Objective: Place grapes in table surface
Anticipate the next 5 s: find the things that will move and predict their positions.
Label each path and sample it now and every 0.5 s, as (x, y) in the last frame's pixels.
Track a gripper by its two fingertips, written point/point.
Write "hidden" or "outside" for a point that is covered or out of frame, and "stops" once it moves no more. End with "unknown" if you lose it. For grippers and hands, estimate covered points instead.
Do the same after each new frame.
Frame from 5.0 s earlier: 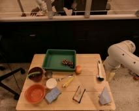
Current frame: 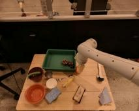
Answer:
green plastic tray: (60, 60) (60, 60) (60, 60) (60, 60) (60, 60) (60, 60) (60, 60) (59, 60) (58, 59) stops
bunch of dark grapes: (68, 63) (68, 63) (68, 63) (68, 63) (68, 63) (68, 63) (67, 63) (67, 63) (66, 61) stops
robot's right gripper: (79, 71)/(75, 58) (78, 71)/(73, 58) (77, 70)/(72, 58) (76, 69)/(71, 57) (75, 68)/(71, 57) (74, 67)/(70, 56) (74, 67)/(69, 56) (73, 67)/(69, 56) (73, 67)/(69, 56) (75, 66)/(71, 56) (74, 66)/(70, 54)

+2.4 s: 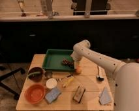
green plastic tray: (60, 60) (60, 60) (60, 60) (58, 59) stops
bunch of dark grapes: (68, 63) (67, 63) (68, 63) (66, 61) stops
robot's right gripper: (75, 68)/(71, 56) (74, 67)/(69, 56) (73, 67)/(69, 56) (73, 67)/(69, 56) (75, 66)/(71, 55) (74, 66)/(70, 55) (73, 64)/(69, 52) (71, 61)/(67, 49) (69, 60)/(66, 48) (68, 60)/(64, 48) (68, 62)/(64, 51)

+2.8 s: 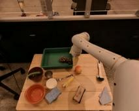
robot's right gripper: (74, 65)/(70, 53) (72, 62)/(68, 50) (70, 60)/(67, 48) (68, 60)/(65, 48) (68, 61)/(64, 50) (68, 62)/(64, 51) (68, 64)/(64, 53) (67, 65)/(64, 54) (67, 66)/(63, 55) (67, 66)/(63, 56) (66, 67)/(63, 57)

